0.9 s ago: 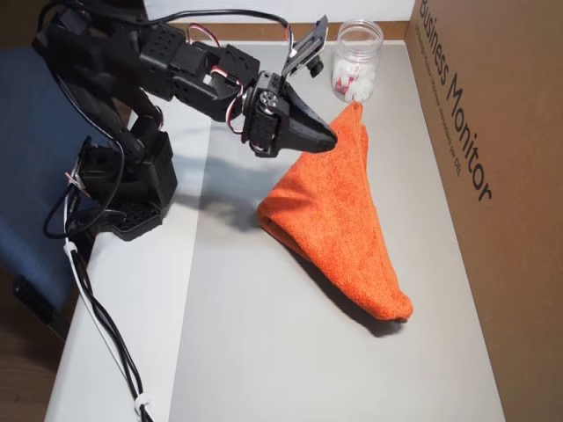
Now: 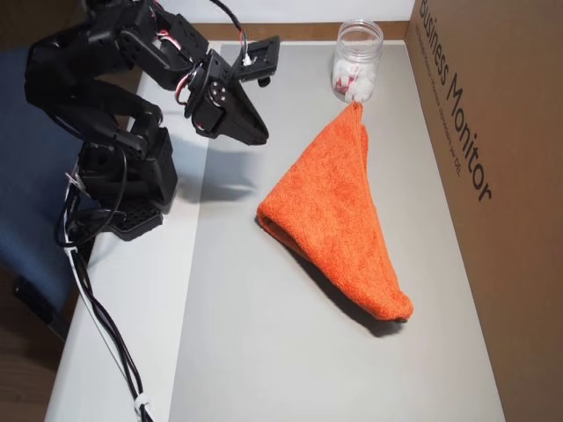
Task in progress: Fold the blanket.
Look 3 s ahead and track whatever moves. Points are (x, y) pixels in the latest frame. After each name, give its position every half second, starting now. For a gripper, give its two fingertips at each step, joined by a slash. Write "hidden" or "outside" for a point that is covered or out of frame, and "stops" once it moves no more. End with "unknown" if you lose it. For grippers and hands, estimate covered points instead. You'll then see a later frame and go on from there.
black robot gripper: (267, 142)/(268, 137) (257, 149)/(258, 145) (252, 167)/(254, 163) (247, 182)/(249, 177) (239, 189)/(241, 184) (231, 196)/(233, 191) (225, 200)/(228, 196)

